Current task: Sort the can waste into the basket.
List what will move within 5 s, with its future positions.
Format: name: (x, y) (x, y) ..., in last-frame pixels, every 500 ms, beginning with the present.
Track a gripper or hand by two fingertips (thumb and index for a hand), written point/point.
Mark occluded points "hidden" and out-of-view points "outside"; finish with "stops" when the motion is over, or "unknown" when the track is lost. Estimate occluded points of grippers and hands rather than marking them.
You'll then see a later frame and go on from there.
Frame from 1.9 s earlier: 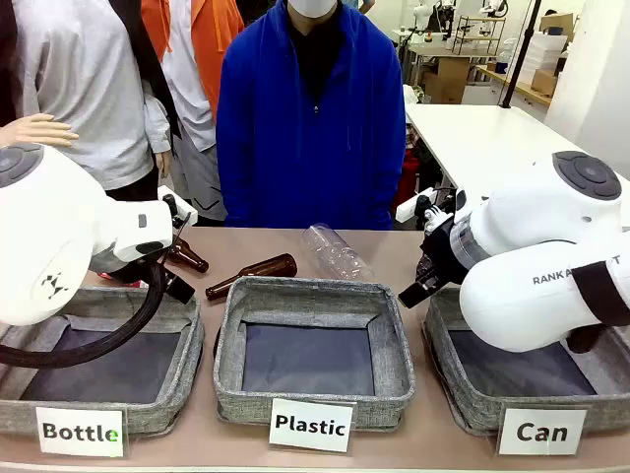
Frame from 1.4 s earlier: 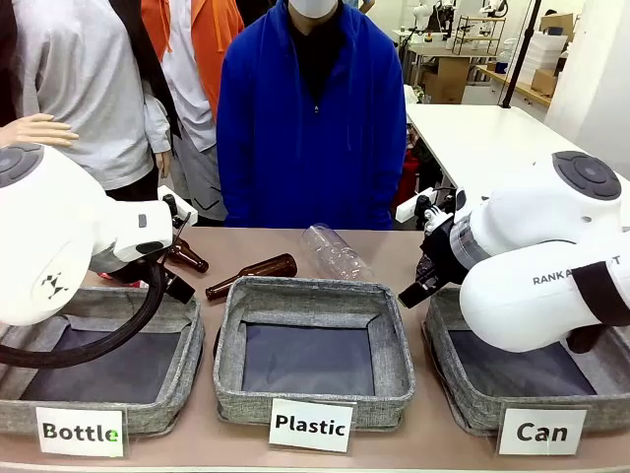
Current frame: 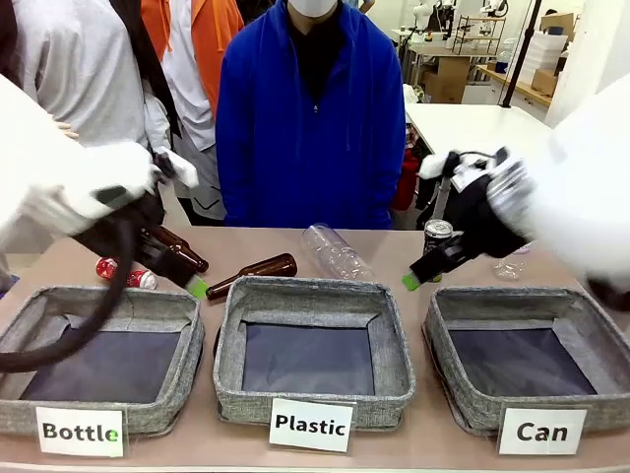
small plastic bottle with blue cap: (515, 244) (515, 244) (515, 244) (515, 244) (515, 241) (515, 222) (516, 203) (496, 183) (412, 250) (333, 340) (333, 343)
hand on the right: outside outside outside outside (381, 207)/(391, 205) (422, 201)/(444, 196) (463, 195)/(497, 187) (474, 181)/(525, 168) (393, 238)/(432, 240) (319, 321)/(334, 345) (322, 209)/(329, 223)
robot's left gripper: (201, 291)/(171, 270) outside outside outside outside outside (51, 229)/(7, 239) (118, 246)/(67, 248) (124, 250)/(73, 252) (128, 248)/(92, 231) (115, 257)/(118, 227)
robot's right gripper: (442, 268)/(408, 283) (616, 237)/(612, 211) outside outside outside stops

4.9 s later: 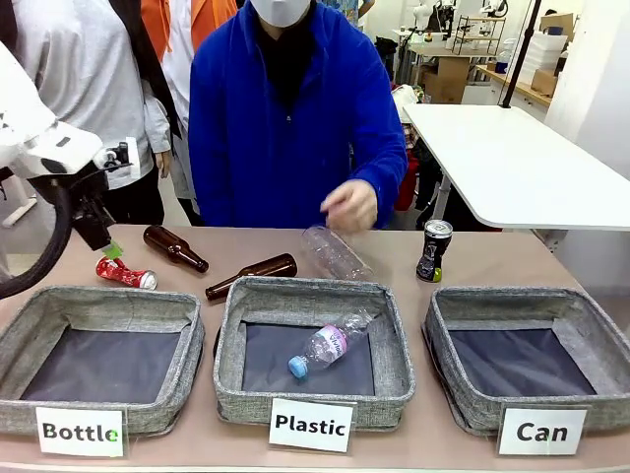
brown glass bottle: (174, 247) (174, 247) (174, 247) (174, 247) (174, 247) (178, 222) (174, 214) (150, 290) (150, 352) (157, 352) (156, 352)
hand on the left: outside outside outside (242, 225)/(234, 232) (193, 235)/(172, 242) (195, 212)/(174, 228) (191, 207)/(167, 230) (174, 284)/(133, 310) (169, 342)/(127, 368) (185, 241)/(167, 262) (244, 226)/(234, 232)
robot's left gripper: (117, 255)/(111, 226) (72, 263)/(109, 238) (73, 244)/(117, 220) (73, 245)/(118, 223) (73, 266)/(118, 246) outside outside outside outside outside outside/(46, 220)

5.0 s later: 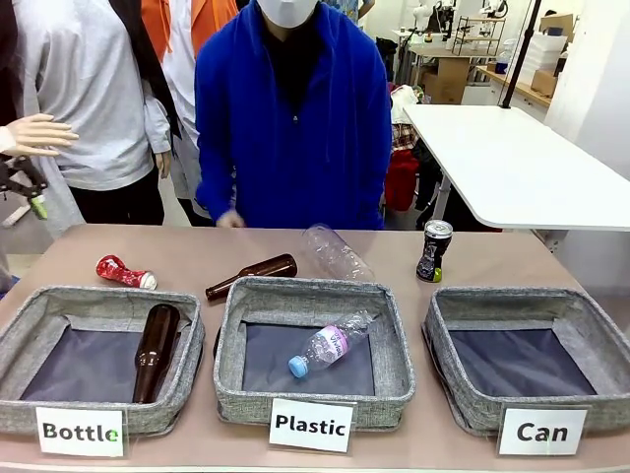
crushed red can: (126, 272) (126, 272) (126, 272) (126, 272) (126, 272) (126, 273) (123, 271) (119, 269) (99, 229) (41, 271) (34, 282)
small plastic bottle with blue cap: (333, 343) (333, 343) (333, 343) (333, 343) (333, 343) (333, 343) (333, 343) (333, 343) (333, 343) (329, 344) (307, 331)
large clear plastic bottle: (340, 258) (340, 258) (340, 258) (340, 258) (340, 258) (340, 258) (337, 259) (358, 225) (363, 224) (312, 325) (315, 354)
hand on the right: outside outside outside outside (348, 220)/(355, 228) (339, 223)/(362, 245) (320, 242)/(360, 263) (338, 206)/(371, 222) (342, 220)/(393, 200) (306, 309)/(319, 328) (294, 328)/(310, 343)
robot's left gripper: outside/(46, 220) (62, 246)/(116, 229) (91, 265)/(136, 245) (89, 280)/(131, 258) (99, 287)/(140, 266) (113, 283)/(126, 277) (117, 280)/(123, 277) (112, 278)/(122, 273) (97, 242)/(105, 234) (40, 283)/(53, 272) (34, 299)/(48, 288)

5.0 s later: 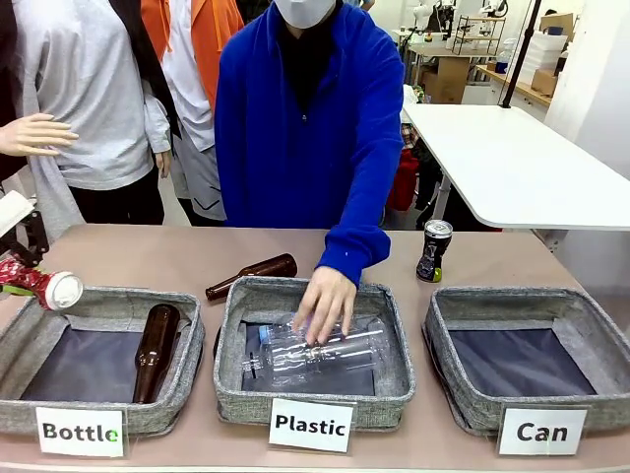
crushed red can: (34, 282) (132, 291) (280, 273) (428, 256) (531, 266) (558, 308) (528, 354) (529, 383) stops
brown glass bottle: (254, 276) (254, 276) (254, 276) (254, 276) (254, 276) (254, 276) (254, 276) (254, 276) (199, 262) (128, 283) (89, 344)
hand on the left: outside outside outside outside outside (250, 225)/(241, 230) (264, 233)/(255, 237) (276, 258)/(271, 269) (230, 248)/(226, 270) (164, 266)/(151, 299) (120, 331)/(91, 371)
hand on the right: (294, 328)/(310, 343) (320, 192)/(320, 198) outside outside outside outside outside outside outside outside outside
robot's left gripper: (34, 299)/(48, 288) (134, 309)/(145, 298) (203, 266)/(210, 256) (491, 258)/(490, 246) (531, 283)/(530, 272) (553, 329)/(554, 318) (554, 335)/(562, 312) (550, 332)/(561, 294) (569, 319)/(570, 284) (446, 253)/(445, 220) (384, 268)/(386, 231)

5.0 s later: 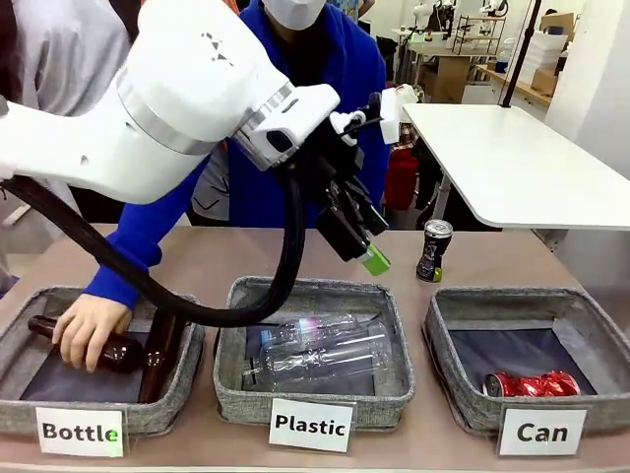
hand on the left: (120, 331)/(91, 371) (130, 308)/(106, 330) outside outside outside outside outside outside outside outside outside
robot's left gripper: (384, 268)/(386, 231) (385, 269)/(387, 231) (252, 225)/(256, 201) (31, 217)/(81, 212) outside/(53, 251) stops
robot's right gripper: outside outside outside (618, 256)/outside (580, 251)/(621, 180) (584, 247)/(628, 176) (584, 247)/(628, 176) (583, 247)/(623, 180) (547, 232)/(541, 226) (539, 233)/(527, 235) (517, 227)/(509, 233)

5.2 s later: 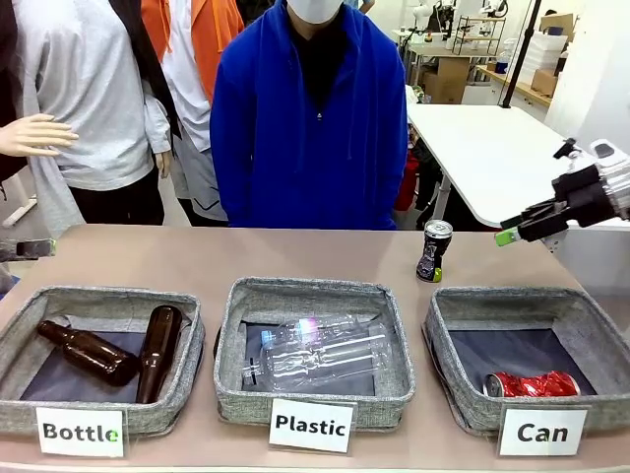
crushed black can: (434, 251) (434, 251) (433, 251) (430, 249) (430, 249) (427, 252) (441, 233) (469, 218) (508, 207) (516, 205) (522, 219)
robot's right gripper: (502, 229)/(497, 239) (465, 251)/(462, 265) (439, 255)/(435, 270) (420, 242)/(414, 255) (413, 247)/(409, 254) (412, 250)/(409, 254) (413, 242)/(413, 243) (452, 196)/(452, 196) (466, 203)/(466, 203) (466, 203)/(466, 203) (484, 228)/(484, 228)

